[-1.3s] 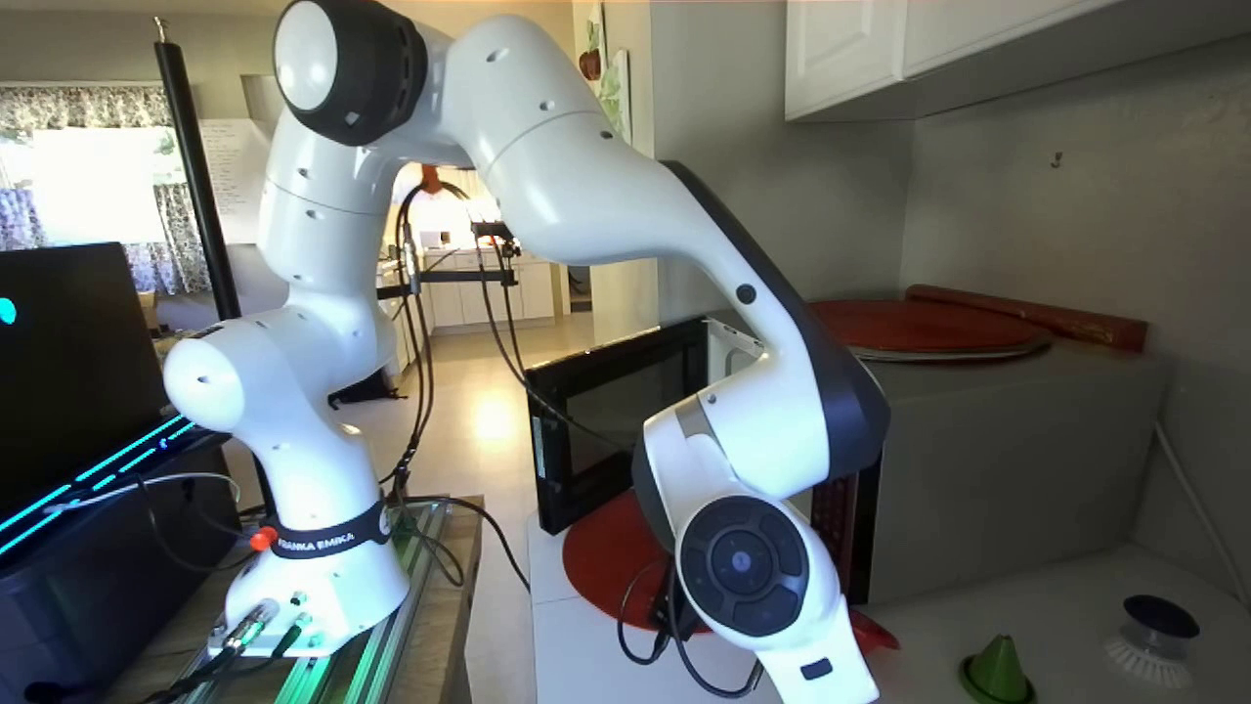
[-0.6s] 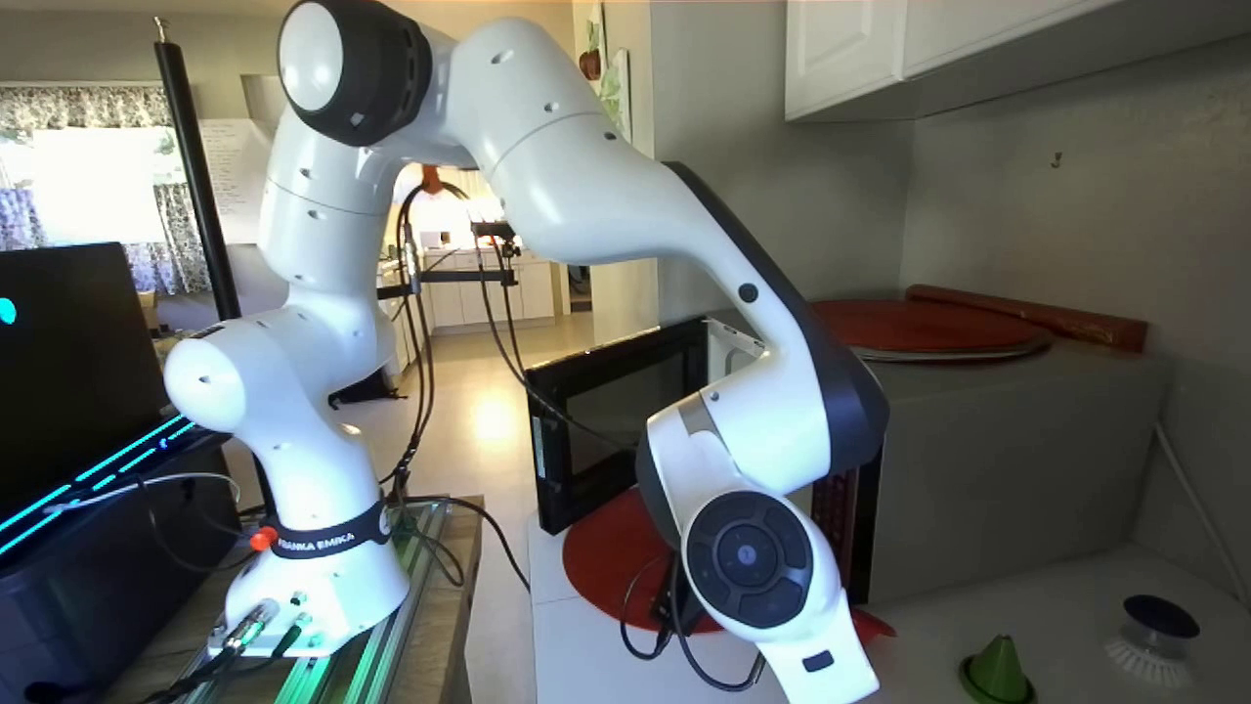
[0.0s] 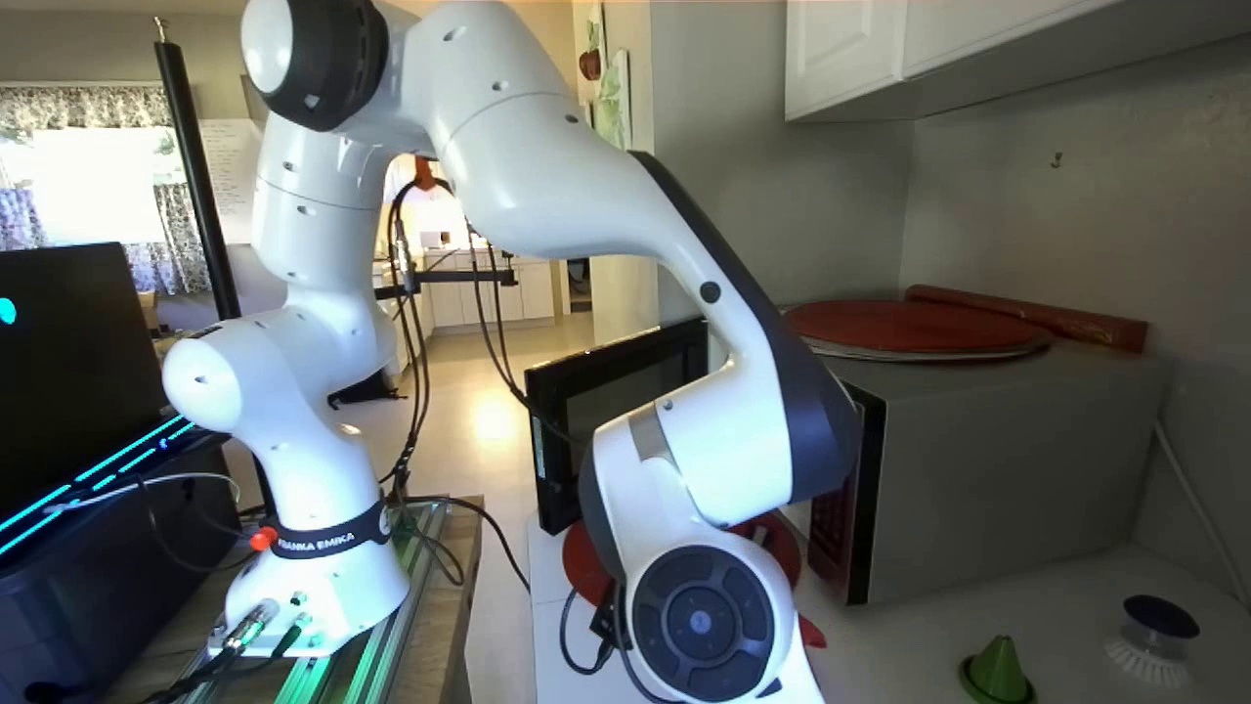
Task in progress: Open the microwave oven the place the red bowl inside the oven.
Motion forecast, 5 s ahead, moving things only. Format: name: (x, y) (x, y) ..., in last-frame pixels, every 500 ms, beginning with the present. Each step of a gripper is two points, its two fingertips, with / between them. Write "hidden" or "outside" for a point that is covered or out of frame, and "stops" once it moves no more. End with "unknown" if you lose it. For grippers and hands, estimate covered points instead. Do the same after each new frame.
red bowl: (762, 618) (747, 565) (732, 512) (726, 462) (731, 446) (731, 446) (733, 454) (743, 479) (767, 531) (791, 584) (804, 613)
gripper: (745, 590)/(746, 588) (692, 546)/(693, 544) (697, 487)/(697, 486) (712, 422)/(712, 421) (711, 412)/(711, 411) (711, 412)/(711, 411) (711, 412)/(711, 411) (721, 437)/(721, 436) (741, 494)/(741, 492) (768, 560)/(769, 559) (771, 602)/(771, 600)

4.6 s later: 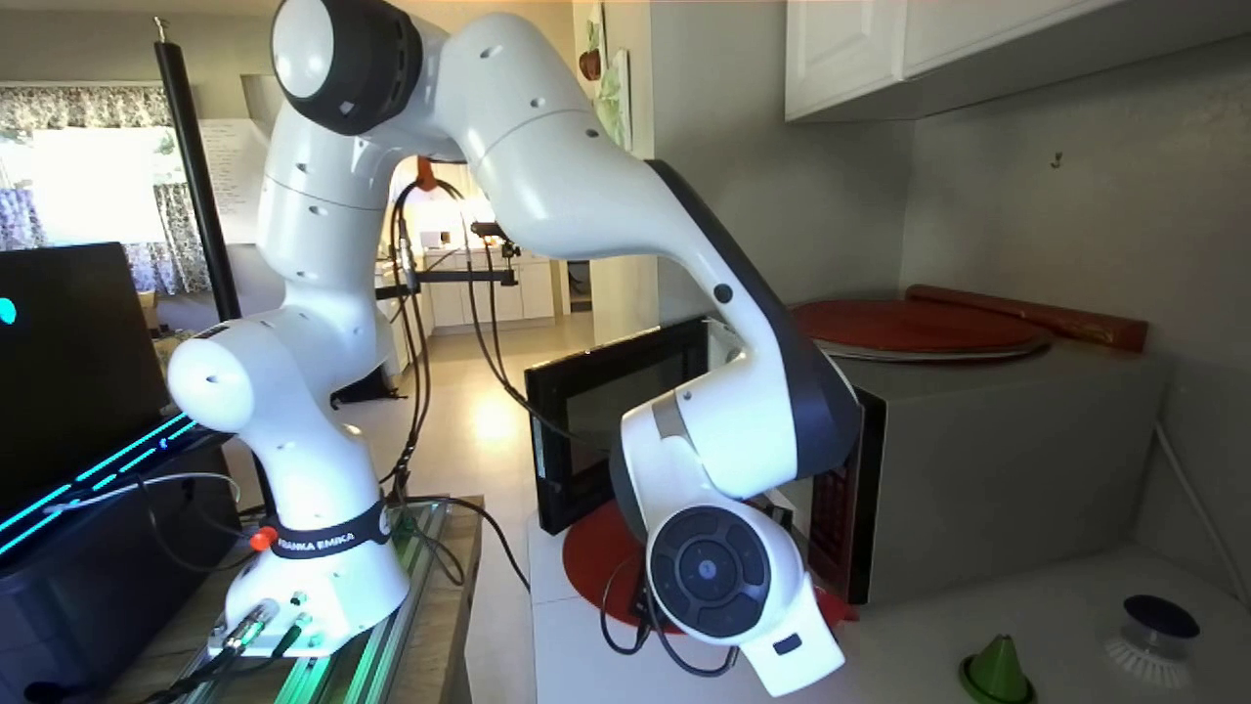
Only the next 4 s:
red bowl: (796, 594) (806, 617) (807, 626) stops
gripper: (770, 572)/(770, 571) (771, 606)/(772, 604) (769, 647)/(778, 619) (765, 676)/(785, 610) (758, 684)/(779, 621) (756, 695)/(779, 618) (800, 627)/(799, 536) (806, 589)/(795, 503) (806, 589)/(795, 503)

